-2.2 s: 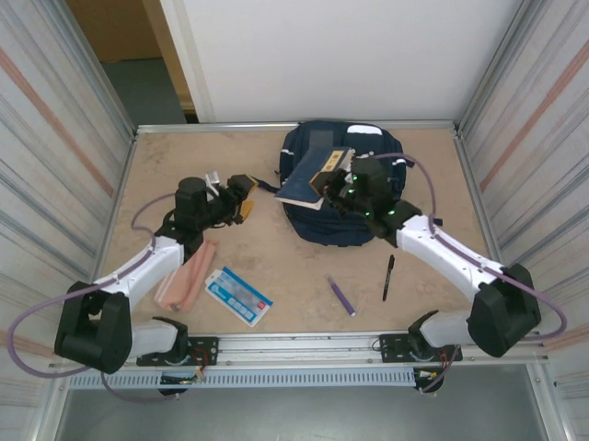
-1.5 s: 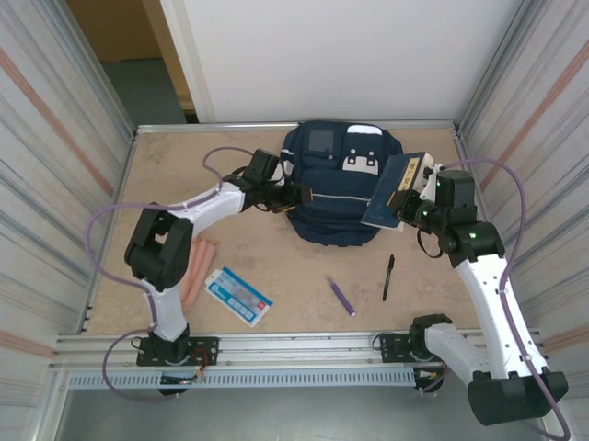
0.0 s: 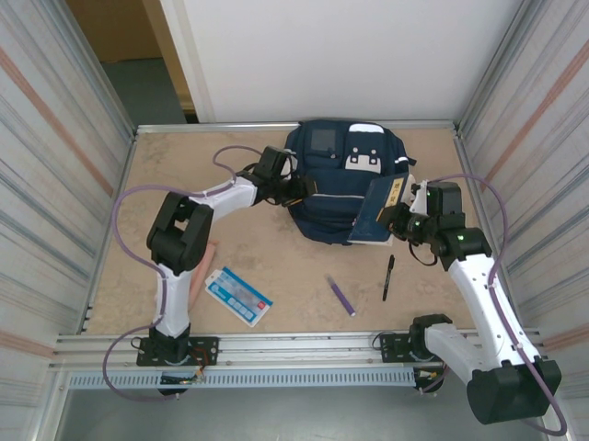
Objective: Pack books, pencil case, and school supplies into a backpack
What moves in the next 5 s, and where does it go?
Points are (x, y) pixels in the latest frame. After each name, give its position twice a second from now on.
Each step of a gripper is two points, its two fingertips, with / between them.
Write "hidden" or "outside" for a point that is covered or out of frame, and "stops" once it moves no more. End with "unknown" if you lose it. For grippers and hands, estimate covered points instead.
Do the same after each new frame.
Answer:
navy blue backpack: (346, 181) (348, 180) (352, 178) (347, 178) (340, 179) (333, 181) (326, 180) (319, 178) (315, 178) (314, 180) (305, 185)
dark blue book with yellow label: (380, 209) (377, 208) (375, 212) (349, 240) (335, 253) (334, 244) (329, 234) (323, 224) (322, 221) (323, 226) (313, 215)
robot's left gripper: (306, 197)/(318, 192) (308, 198)/(319, 193) (319, 197)/(321, 195) (316, 177)/(316, 177) (314, 167)/(314, 167) (303, 169)/(303, 169) (274, 184)/(297, 180) (283, 183)/(302, 205) (296, 189)/(296, 190) (303, 169)/(303, 169) (305, 161)/(305, 161)
robot's right gripper: (381, 215)/(383, 216) (379, 213)/(381, 215) (376, 218)/(377, 219) (362, 234)/(364, 235) (335, 259)/(336, 261) (342, 231)/(343, 233) (328, 219)/(329, 220) (325, 223)/(327, 224) (324, 228)/(325, 229) (324, 232)/(325, 234) (307, 210)/(308, 211)

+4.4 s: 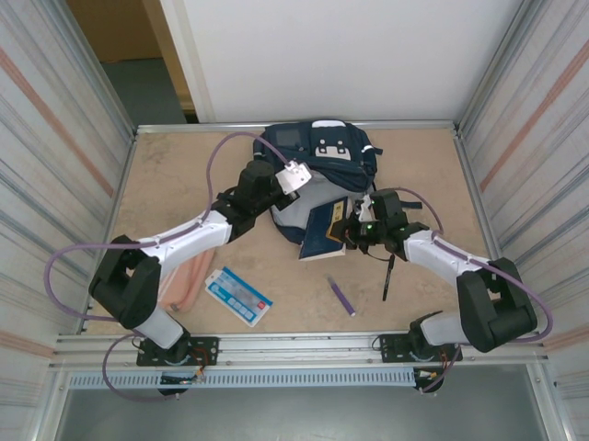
navy blue backpack: (316, 179) (307, 184) (298, 188) (296, 189) (296, 189) (296, 189) (295, 189) (294, 189) (288, 186) stops
dark blue book with yellow label: (325, 229) (315, 217) (305, 205) (303, 202) (304, 201) (305, 200) (301, 196) (296, 192) hidden hidden hidden
robot's left gripper: (301, 174)/(301, 174) (304, 161)/(304, 161) (301, 171)/(301, 172) (298, 168)/(298, 168) (298, 169)/(298, 169) (297, 168)/(297, 169) (297, 170)/(297, 171) (298, 173)/(298, 173) (298, 175)/(298, 175) (299, 176)/(299, 177) (310, 196)/(318, 208)
robot's right gripper: (328, 233)/(329, 234) (309, 213)/(310, 214) (304, 198)/(309, 202) (318, 203)/(320, 203) (309, 192)/(316, 192) (315, 191)/(331, 187) (312, 223)/(327, 228) (302, 211)/(312, 213) (301, 191)/(310, 193) (302, 187)/(313, 191) (344, 209)/(359, 212)

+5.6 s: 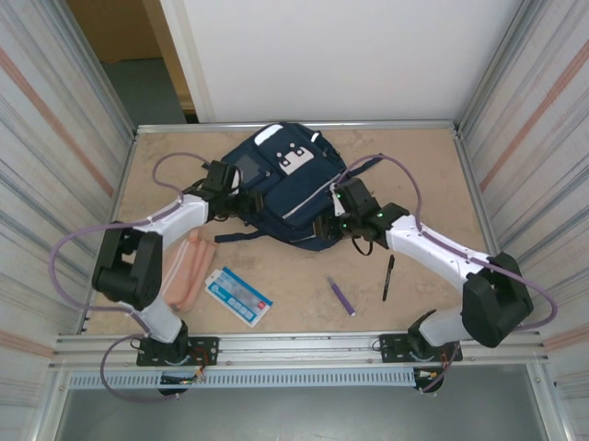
navy blue backpack: (286, 185) (286, 185) (288, 182) (292, 184) (296, 188) (297, 192) (297, 192) (296, 192) (295, 193) (294, 193) (289, 183)
robot's left gripper: (240, 206)/(261, 203) (244, 214)/(253, 209) (262, 212)/(263, 212) (268, 216)/(269, 215) (274, 220)/(275, 219) (273, 225)/(274, 223) (273, 223)/(274, 222) (274, 224)/(274, 223) (270, 227)/(270, 226) (263, 225)/(264, 224) (255, 211)/(256, 210)
robot's right gripper: (320, 225)/(335, 223) (312, 235)/(327, 232) (330, 224)/(343, 221) (323, 217)/(338, 210) (270, 273)/(278, 260) (271, 246)/(283, 235) (273, 231)/(280, 226) (277, 229)/(278, 228) (283, 237)/(283, 236) (302, 247)/(303, 247) (328, 236)/(328, 236)

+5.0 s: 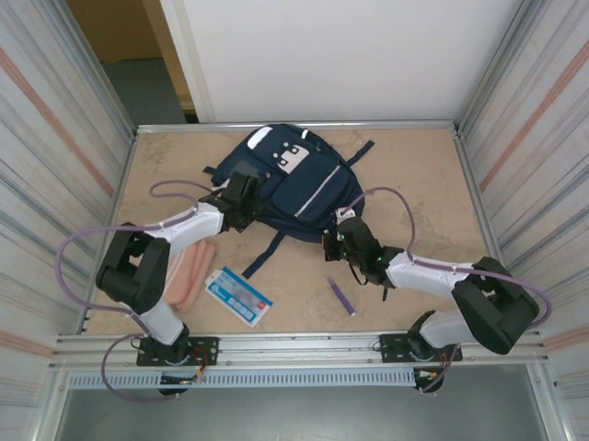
navy blue backpack: (289, 183) (300, 180) (292, 179) (287, 183) (290, 180) (310, 177) (305, 178) stops
robot's left gripper: (255, 210)/(256, 210) (250, 194)/(257, 188) (230, 215)/(246, 203) (256, 230)/(261, 225) (253, 212)/(253, 212) (240, 172)/(249, 166) (249, 224)/(268, 213) (253, 223)/(254, 223) (251, 215)/(251, 214) (257, 216)/(257, 216) (256, 224)/(264, 219)
robot's right gripper: (327, 236)/(328, 236) (325, 239)/(326, 239) (279, 233)/(280, 233) (266, 239)/(266, 239) (318, 231)/(319, 231) (301, 234)/(302, 234) (270, 230)/(271, 230) (272, 237)/(272, 236) (332, 227)/(333, 227) (346, 215)/(349, 216) (358, 213)/(366, 214)

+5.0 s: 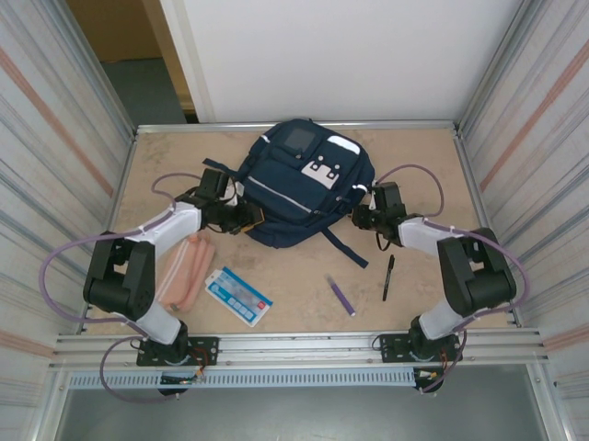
robot's left gripper: (256, 224)/(264, 219) (253, 190)/(266, 183) (260, 203)/(273, 197) (264, 185)/(264, 185) (264, 184)/(264, 184) (265, 182)/(265, 182) (265, 184)/(266, 184) (267, 185)/(267, 185) (270, 186)/(270, 186) (278, 178)/(278, 178) (282, 177)/(282, 176)
robot's right gripper: (358, 213)/(366, 214) (363, 186)/(394, 186) (380, 174)/(413, 182) (349, 183)/(372, 180) (334, 210)/(348, 205) (340, 207)/(341, 206) (336, 206)/(337, 207) (320, 230)/(323, 229) (324, 238)/(331, 236) (334, 225)/(345, 222) (336, 226)/(347, 219)

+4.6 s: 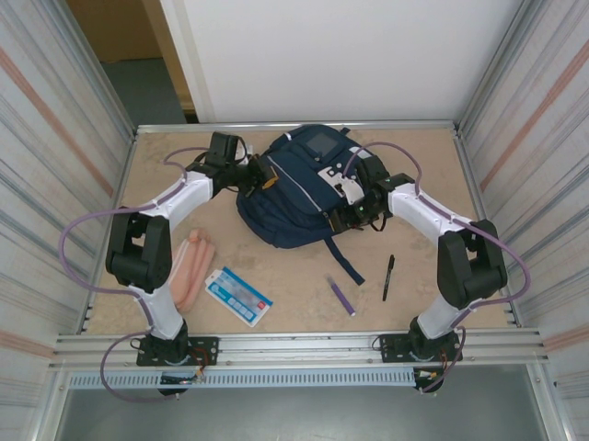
navy blue backpack: (310, 186) (313, 186) (313, 186) (313, 185) (314, 185) (316, 186) (320, 188) (323, 190) stops
robot's left gripper: (279, 177)/(279, 177) (282, 177)/(282, 177) (282, 176)/(282, 175) (284, 173)/(284, 173) (284, 172)/(284, 172) (284, 172)/(285, 172) (286, 177)/(286, 177) (288, 181)/(288, 181) (276, 204)/(282, 196) (270, 217)/(280, 212) (280, 243)/(297, 240)
robot's right gripper: (335, 224)/(347, 221) (337, 226)/(348, 220) (337, 226)/(337, 226) (338, 221)/(347, 215) (334, 223)/(341, 219) (332, 228)/(332, 228) (312, 235)/(313, 234) (295, 239)/(298, 239) (281, 237)/(288, 237) (296, 232)/(307, 228) (319, 212)/(331, 209)

